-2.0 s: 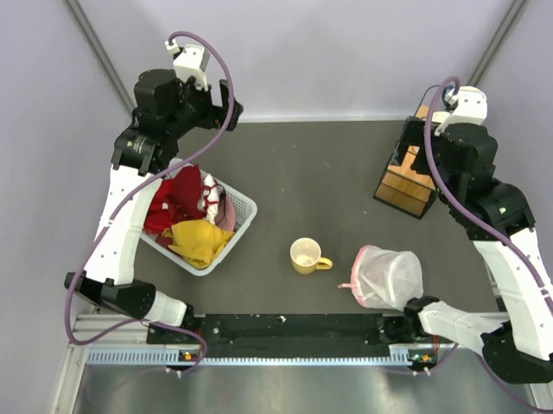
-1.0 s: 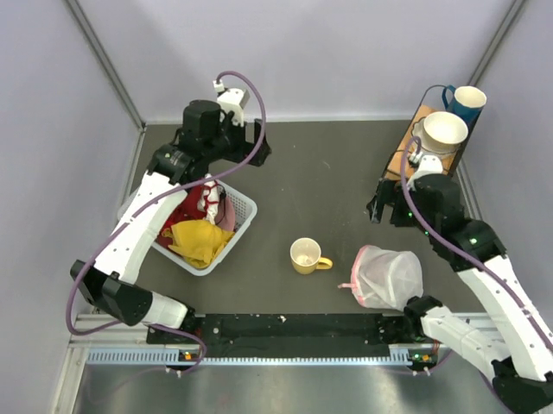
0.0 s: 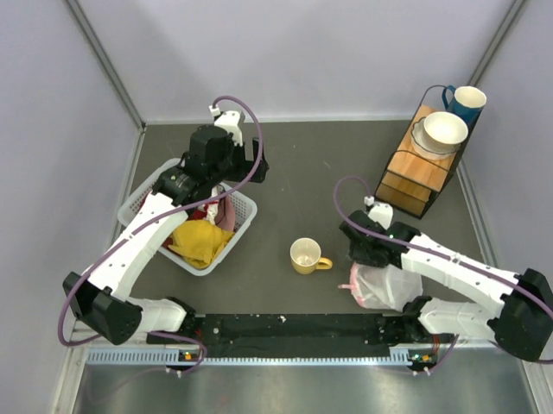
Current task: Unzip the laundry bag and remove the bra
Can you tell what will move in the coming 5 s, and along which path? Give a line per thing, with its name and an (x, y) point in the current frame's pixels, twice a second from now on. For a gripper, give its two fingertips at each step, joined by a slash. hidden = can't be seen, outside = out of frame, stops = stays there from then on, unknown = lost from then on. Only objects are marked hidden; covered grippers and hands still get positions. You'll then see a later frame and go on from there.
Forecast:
white mesh laundry bag with pink zipper: (386, 279) (357, 231) (334, 189) (326, 205) (325, 206) (325, 205) (313, 174) (318, 181) (322, 185) (322, 184) (329, 185)
robot's left gripper: (237, 162)/(267, 166) (235, 161)/(266, 164) (210, 155)/(242, 154) (238, 174)/(265, 176) (239, 175)/(263, 172) (237, 179)/(261, 175) (260, 183)/(276, 175) (273, 187)/(287, 184) (282, 193)/(288, 173) (293, 203)/(298, 178) (300, 187)/(300, 187)
robot's right gripper: (353, 255)/(368, 258) (352, 209)/(352, 209) (320, 163)/(327, 165) (322, 178)/(343, 184) (296, 199)/(316, 202) (307, 197)/(307, 197) (318, 161)/(318, 161) (319, 162)/(319, 162) (319, 166)/(319, 166) (320, 166)/(320, 166) (321, 171)/(321, 171)

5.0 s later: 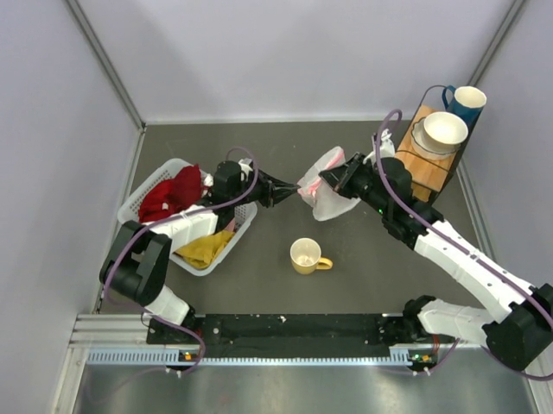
white mesh laundry bag with pink zipper: (329, 185) (304, 209) (296, 206) (295, 207) (293, 206) (290, 205) (290, 205) (293, 201) (299, 194) stops
robot's left gripper: (299, 187)/(299, 187) (292, 182)/(292, 182) (286, 180)/(286, 180) (286, 182)/(286, 182) (285, 181)/(285, 181) (285, 181)/(285, 181) (285, 180)/(285, 180) (287, 180)/(287, 180) (307, 167)/(307, 167) (281, 167)/(302, 157) (295, 190)/(315, 185)
robot's right gripper: (322, 173)/(322, 173) (331, 190)/(348, 194) (300, 209)/(314, 211) (284, 203)/(296, 205) (279, 205)/(292, 207) (285, 204)/(297, 206) (296, 201)/(301, 202) (309, 201)/(309, 201) (313, 210)/(313, 210) stops

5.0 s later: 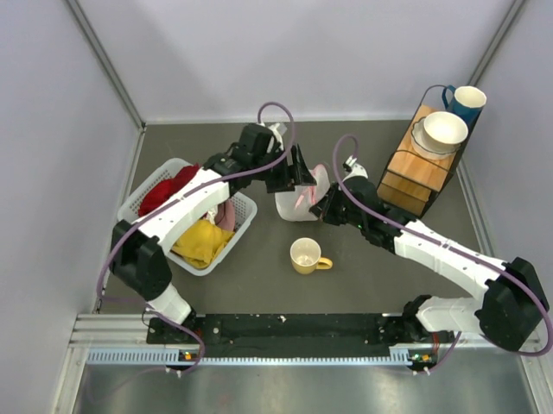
white mesh laundry bag with pink zipper: (302, 194) (304, 197) (303, 196) (302, 207) (301, 208) (303, 204) (307, 202) (307, 208) stops
robot's left gripper: (294, 188)/(314, 182) (312, 198)/(312, 198) (297, 173)/(297, 173) (284, 171)/(305, 164) (293, 204)/(314, 192) (307, 189)/(307, 189) (308, 170)/(312, 168) (280, 185)/(302, 175) (300, 211)/(317, 200) (307, 192)/(307, 192) (294, 190)/(317, 180)
robot's right gripper: (311, 210)/(311, 210) (309, 211)/(309, 211) (325, 225)/(325, 225) (319, 216)/(319, 216) (318, 217)/(318, 217) (322, 220)/(322, 220) (327, 221)/(327, 221) (321, 219)/(321, 219) (319, 220)/(319, 220) (335, 222)/(335, 222) (320, 220)/(320, 220)

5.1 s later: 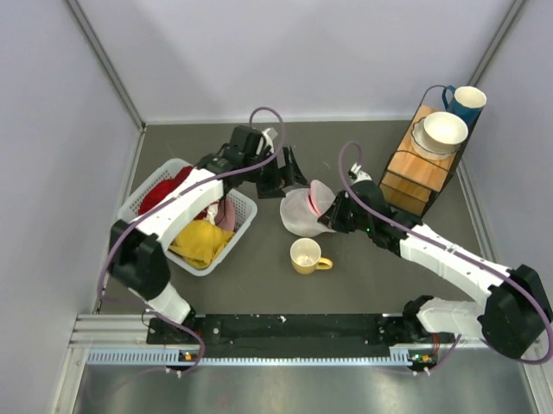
robot's left gripper: (286, 195)/(309, 186) (304, 208)/(320, 201) (303, 192)/(303, 192) (304, 193)/(304, 193) (285, 193)/(304, 188) (295, 192)/(305, 191) (297, 205)/(297, 205) (288, 203)/(288, 203) (286, 200)/(286, 200) (267, 182)/(283, 178) (307, 207)/(323, 207)
robot's right gripper: (319, 220)/(319, 220) (316, 217)/(316, 217) (333, 228)/(333, 228) (331, 232)/(348, 233) (328, 204)/(352, 207) (324, 205)/(350, 211) (305, 202)/(329, 203) (337, 198)/(337, 198) (349, 192)/(349, 192) (350, 205)/(350, 205) (352, 203)/(352, 203)

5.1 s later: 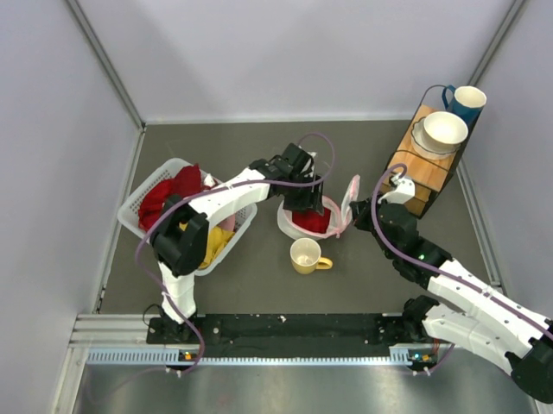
red bra: (311, 217) (316, 216) (316, 216) (314, 217) (316, 218) (318, 204) (314, 175) (302, 143) (256, 119) (191, 98) (177, 108)
robot's left gripper: (305, 213)/(322, 214) (322, 213)/(322, 213) (323, 184)/(323, 184) (316, 195)/(326, 196) (304, 212)/(328, 217) (316, 208)/(316, 208) (308, 163)/(308, 163) (288, 123)/(288, 123) (242, 105)/(242, 105) (166, 65)/(166, 65) (157, 73)/(157, 73)

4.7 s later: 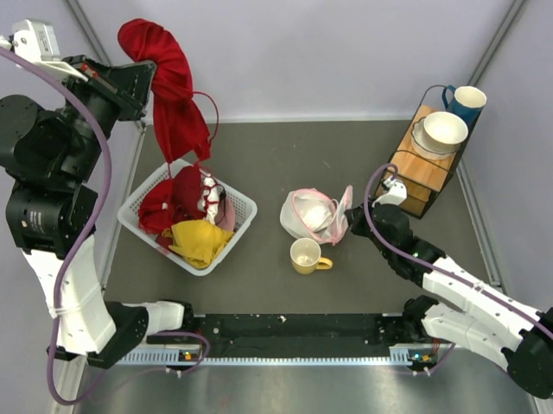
red bra: (173, 95) (179, 114) (174, 153) (188, 194) (205, 203) (205, 208) (204, 209) (204, 210) (205, 210) (205, 215) (204, 224)
robot's left gripper: (152, 61)/(152, 61) (162, 84)/(162, 84) (163, 114)/(163, 114) (197, 186)/(197, 186) (212, 211)/(212, 211) (204, 212)/(218, 207) (199, 180)/(225, 174) (204, 180)/(229, 178) (202, 187)/(202, 187) (193, 208)/(203, 206) (213, 205)/(220, 204)

